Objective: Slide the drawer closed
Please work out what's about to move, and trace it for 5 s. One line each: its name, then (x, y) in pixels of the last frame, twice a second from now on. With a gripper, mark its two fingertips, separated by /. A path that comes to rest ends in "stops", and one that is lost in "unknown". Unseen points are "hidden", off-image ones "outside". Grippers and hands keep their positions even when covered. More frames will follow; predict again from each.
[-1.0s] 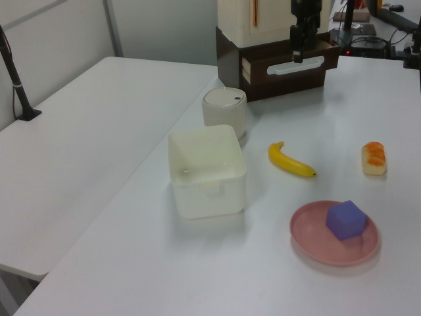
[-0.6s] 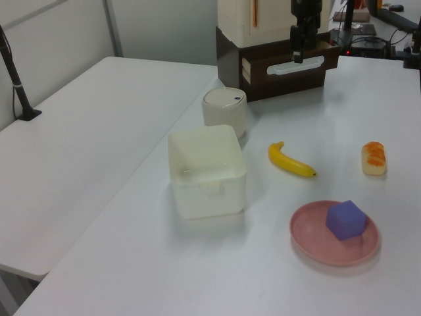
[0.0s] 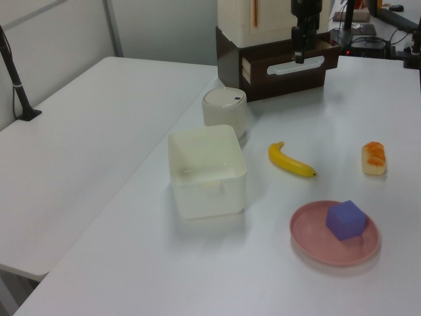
dark brown drawer with white handle: (290, 59) (290, 59) (290, 59) (290, 59) (290, 59) (290, 59) (288, 57) (282, 52) (280, 50) stops
gripper: (310, 48)/(299, 61) (306, 56)/(303, 60) (304, 61)/(304, 61) (302, 67)/(302, 67) (310, 74)/(310, 75) (308, 80)/(308, 80) (304, 81)/(304, 81) (299, 72)/(299, 72) (297, 70)/(297, 70) (293, 70)/(293, 70) (278, 77)/(277, 77)

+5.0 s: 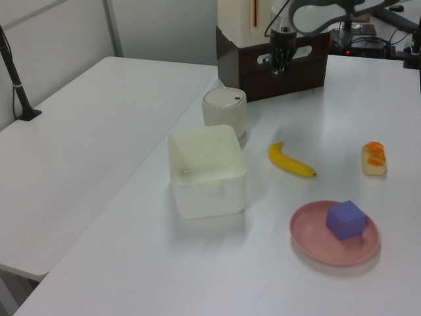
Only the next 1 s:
gripper: (278, 77)/(278, 77) (289, 65)/(288, 66) (310, 48)/(303, 57)

